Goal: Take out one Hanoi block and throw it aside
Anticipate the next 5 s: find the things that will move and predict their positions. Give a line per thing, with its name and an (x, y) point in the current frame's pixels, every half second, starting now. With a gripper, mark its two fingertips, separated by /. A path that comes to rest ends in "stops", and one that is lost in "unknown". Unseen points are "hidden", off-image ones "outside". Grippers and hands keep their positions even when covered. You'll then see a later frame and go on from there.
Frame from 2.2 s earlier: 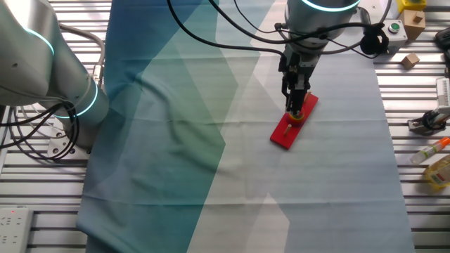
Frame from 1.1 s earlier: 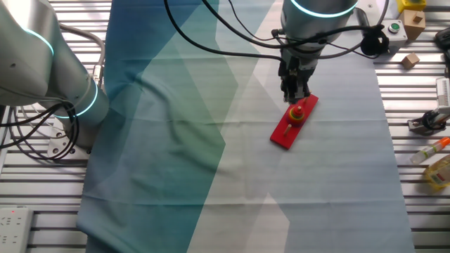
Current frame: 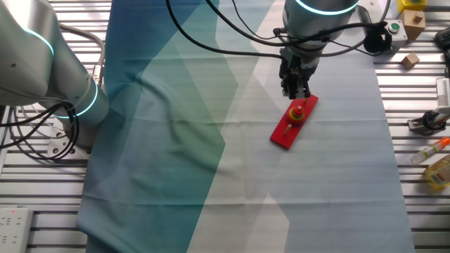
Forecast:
gripper: (287, 93)/(287, 93) (288, 92)/(288, 92) (290, 88)/(290, 88) (290, 88)/(290, 88) (290, 88)/(290, 88) (289, 88)/(289, 88) (289, 88)/(289, 88) (289, 88)/(289, 88) (288, 88)/(289, 89) (293, 82)/(299, 96) (300, 83)/(305, 97)

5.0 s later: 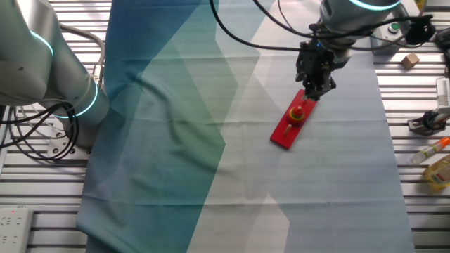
gripper: (300, 84)/(305, 98) (304, 90)/(308, 104) (303, 91)/(308, 107) (303, 96)/(307, 109) (301, 98)/(305, 111) (301, 101)/(306, 114) (300, 102)/(305, 115) (300, 103)/(305, 116) (300, 103)/(304, 116) (296, 105)/(300, 118) (298, 107)/(300, 116)

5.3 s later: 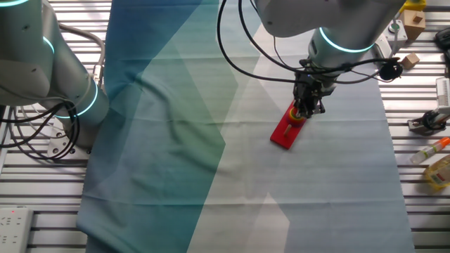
small red ring: (298, 110) (298, 110) (299, 108) (299, 103) (295, 94) (292, 89) (291, 89) (290, 93) (289, 95) stops
gripper: (297, 108)/(299, 115) (298, 107)/(300, 113) (298, 103)/(301, 110) (298, 98)/(300, 104) (294, 89)/(295, 95) (292, 85)/(293, 92) (291, 88)/(292, 94) (290, 91)/(291, 98) stops

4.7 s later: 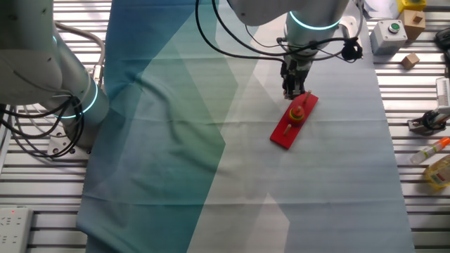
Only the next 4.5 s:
gripper: (288, 91)/(288, 97) (287, 93)/(288, 99) (287, 93)/(288, 99) (287, 93)/(287, 99) (287, 93)/(288, 99) (286, 91)/(288, 101) (287, 89)/(289, 101) (290, 83)/(291, 89) (290, 79)/(290, 79) (287, 74)/(287, 74)

